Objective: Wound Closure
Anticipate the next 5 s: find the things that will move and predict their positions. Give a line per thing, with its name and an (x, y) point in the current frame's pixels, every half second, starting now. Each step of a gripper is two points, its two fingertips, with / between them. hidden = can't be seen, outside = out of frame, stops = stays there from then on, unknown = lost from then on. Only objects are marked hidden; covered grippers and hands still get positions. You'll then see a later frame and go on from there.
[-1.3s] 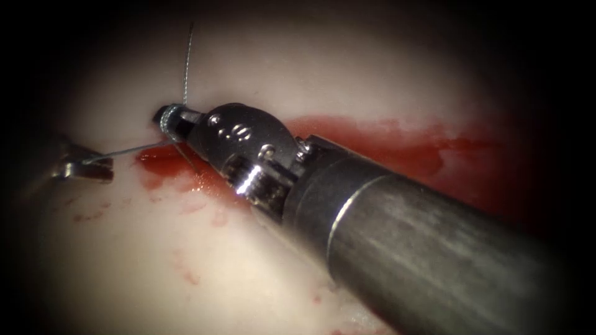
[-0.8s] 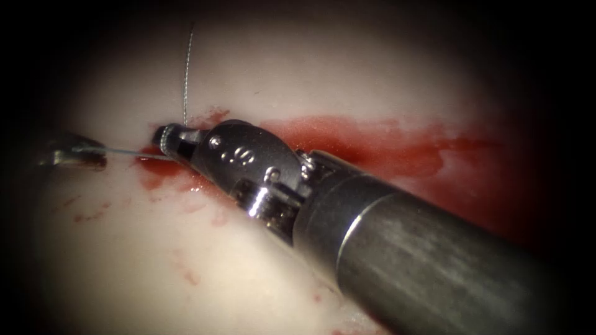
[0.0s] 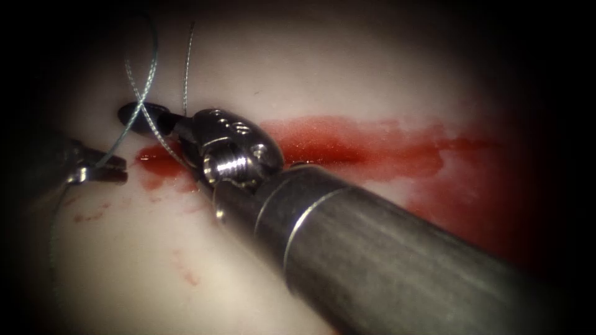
blue-green suture thread: (138, 108) (151, 108) (164, 107) (177, 107) (185, 111) (193, 114) (176, 143) (165, 154) (174, 148) (173, 132) (164, 123)
left gripper: (126, 164)/(126, 177) (125, 168)/(127, 181) (125, 172)/(128, 185) (125, 177)/(128, 189) (118, 176)/(122, 188) (112, 175)/(115, 186) (106, 123)/(107, 136) (125, 100)/(128, 113) (151, 145)/(153, 156) (157, 167)/(159, 176) (171, 178)/(173, 186)
right gripper: (120, 109)/(118, 116) (128, 123)/(127, 131) (136, 138)/(136, 146) (144, 153)/(144, 161) (114, 140)/(114, 148) (84, 127)/(83, 136) (132, 146)/(133, 157) (129, 175)/(132, 185) (125, 156)/(126, 164) (119, 129)/(119, 138) (95, 117)/(95, 125)

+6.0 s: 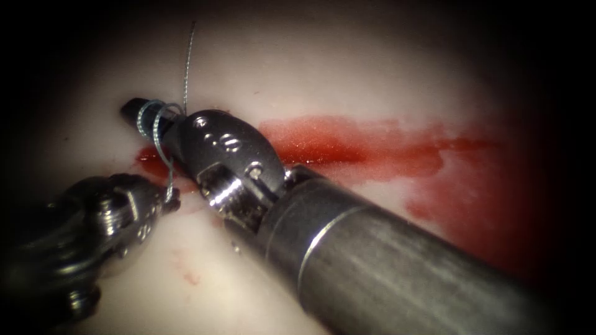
blue-green suture thread: (163, 125) (181, 128) (183, 137) (178, 133) (179, 132) (179, 129) (181, 128) (183, 126) (180, 127) (180, 121) (187, 121)
left gripper: (178, 194)/(178, 204) (136, 178)/(138, 188) (111, 166)/(113, 176) (112, 165)/(113, 176) (122, 169)/(123, 180) (128, 162)/(129, 175) (138, 162)/(139, 174) (151, 174)/(153, 184) (154, 178)/(156, 189) stops
right gripper: (128, 100)/(121, 111) (166, 106)/(159, 114) (178, 118)/(171, 127) (184, 113)/(162, 135) (188, 109)/(164, 134) (189, 107)/(164, 131) (195, 102)/(161, 130) (198, 96)/(158, 123) (198, 94)/(151, 124) (190, 93)/(159, 111) (187, 89)/(175, 98)

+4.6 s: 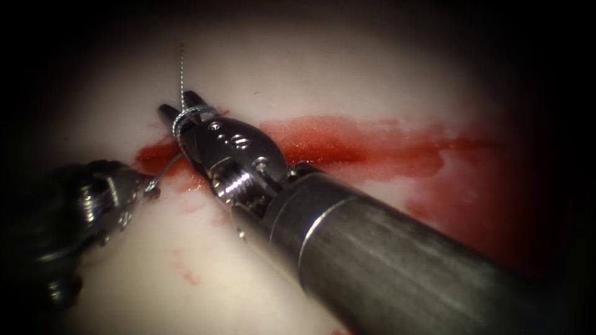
blue-green suture thread: (181, 119) (189, 121) (186, 139) (182, 134) (152, 149) (146, 156) (148, 162) (156, 167) (168, 176) (172, 182) (171, 182)
left gripper: (156, 181)/(158, 193) (154, 183)/(155, 195) (117, 135)/(120, 146) (116, 119)/(118, 130) (120, 63)/(123, 73) (115, 37)/(119, 46) (120, 38)/(124, 47) (135, 27)/(140, 34) (174, 43)/(180, 44) (185, 48)/(194, 47) (181, 38)/(190, 37)
right gripper: (188, 93)/(162, 108) (186, 88)/(178, 95) (194, 112)/(186, 119) (210, 114)/(203, 124) (216, 132)/(215, 142) (224, 142)/(225, 153) (234, 158)/(237, 169) (239, 190)/(244, 201) (238, 224)/(244, 234) (232, 262)/(240, 272) (241, 306)/(249, 313)

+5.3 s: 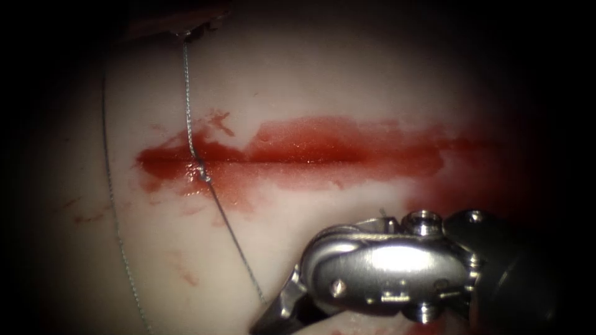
blue-green suture thread: (170, 182) (170, 180) (171, 178) (172, 176) (172, 175) (172, 174) (172, 173) (171, 172) (171, 171) (188, 170) (164, 175)
left gripper: (181, 37)/(190, 36) (178, 20)/(187, 20) outside outside outside outside outside outside outside (140, 44)/(145, 53) (136, 99)/(141, 110)
right gripper: (253, 330)/(261, 334) (250, 334)/(259, 334) (250, 334)/(259, 334) (250, 334)/(259, 334) (251, 334)/(259, 334) (251, 334)/(259, 334) (251, 334)/(259, 334) (249, 334)/(257, 334) (246, 334)/(256, 334) (251, 275)/(262, 334) (230, 227)/(232, 250)

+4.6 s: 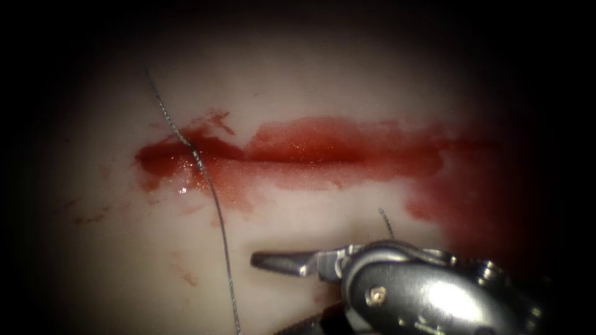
blue-green suture thread: (193, 169) (156, 177) (150, 188) (147, 188) (145, 184) (159, 194) (169, 200) (172, 196) (167, 190) (164, 190) (168, 186)
left gripper: (140, 44)/(145, 53) (135, 113)/(140, 124) (127, 141)/(130, 155) (126, 135)/(128, 150) (127, 121)/(129, 136) (163, 177)/(164, 190) (184, 205)/(184, 216) (166, 176)/(165, 186) (153, 131)/(154, 142) (167, 115)/(170, 127) (131, 138)/(134, 149)
right gripper: (252, 260)/(264, 334) (224, 219)/(224, 229) (171, 141)/(171, 149) (159, 132)/(159, 140) (156, 140)/(156, 148) (133, 107)/(133, 115) (118, 96)/(117, 104) (124, 114)/(124, 122) (139, 137)/(139, 145) (149, 153)/(151, 161) (177, 141)/(177, 150)

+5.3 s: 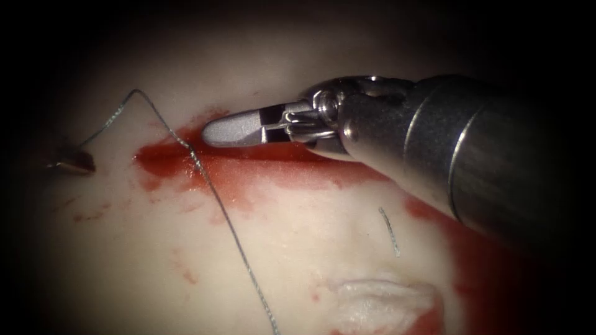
blue-green suture thread: (172, 175) (158, 182) (156, 188) (155, 193) (153, 195) (158, 195) (156, 193) (155, 193) (155, 193) (155, 194) (149, 189)
left gripper: (91, 158)/(94, 169) (85, 123)/(111, 211) (71, 150)/(100, 218) (68, 200)/(77, 226) (77, 244)/(78, 255) (82, 257)/(83, 266) (94, 187)/(93, 196) (58, 192)/(57, 202) (68, 230)/(67, 240) (94, 259)/(94, 269) (84, 247)/(83, 257)
right gripper: (203, 131)/(203, 140) (174, 117)/(173, 143) (156, 94)/(152, 142) (161, 97)/(156, 138) (162, 100)/(157, 137) (160, 100)/(155, 137) (165, 160)/(164, 174) (165, 182)/(166, 191) (161, 189)/(162, 198) (155, 196)/(156, 204) (154, 190)/(155, 198)

